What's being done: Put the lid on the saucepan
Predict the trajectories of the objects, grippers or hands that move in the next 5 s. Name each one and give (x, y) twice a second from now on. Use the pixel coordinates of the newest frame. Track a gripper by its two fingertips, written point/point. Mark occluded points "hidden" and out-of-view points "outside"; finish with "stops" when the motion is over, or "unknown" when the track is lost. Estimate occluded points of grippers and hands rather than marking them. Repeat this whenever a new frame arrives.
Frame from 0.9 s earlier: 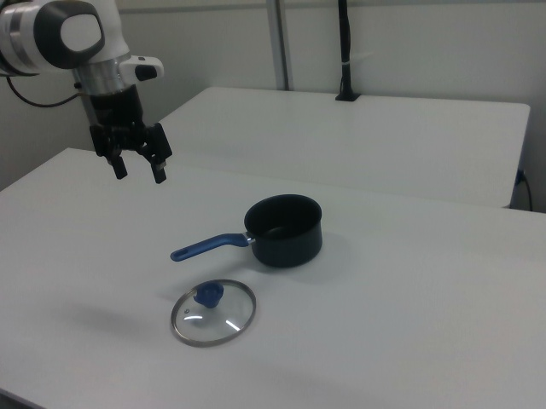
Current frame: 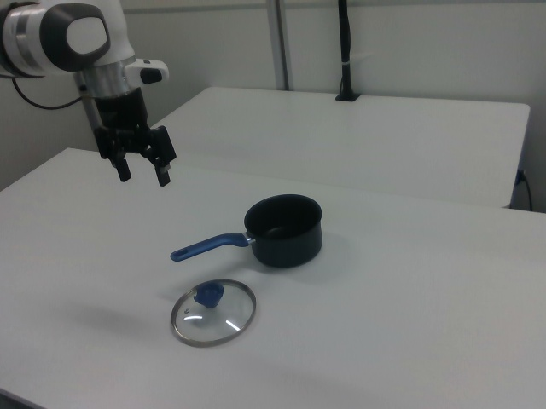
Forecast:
glass lid with blue knob: (213, 311) (213, 311) (213, 311) (213, 311) (214, 311) (220, 312) (241, 282) (262, 253) (275, 224) (278, 213) (279, 210)
gripper: (166, 184)/(130, 181) (188, 218)/(144, 220) (213, 275)/(169, 279) (230, 296)/(189, 299) (233, 304)/(197, 305) (230, 306)/(204, 306) (245, 303)/(218, 301) (273, 256)/(245, 253) (286, 217)/(261, 212) (288, 202)/(267, 196) (285, 207)/(265, 201)

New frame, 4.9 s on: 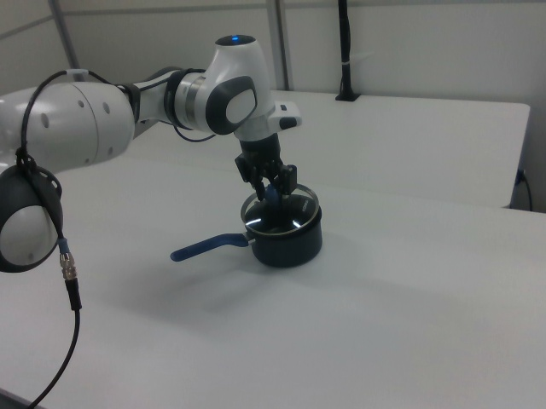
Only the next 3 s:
gripper: (285, 206)/(265, 200) (284, 206)/(264, 200) (285, 211)/(264, 205) (289, 211)/(263, 203) (288, 210)/(268, 203) (291, 189)/(260, 179) (229, 165)/(196, 157)

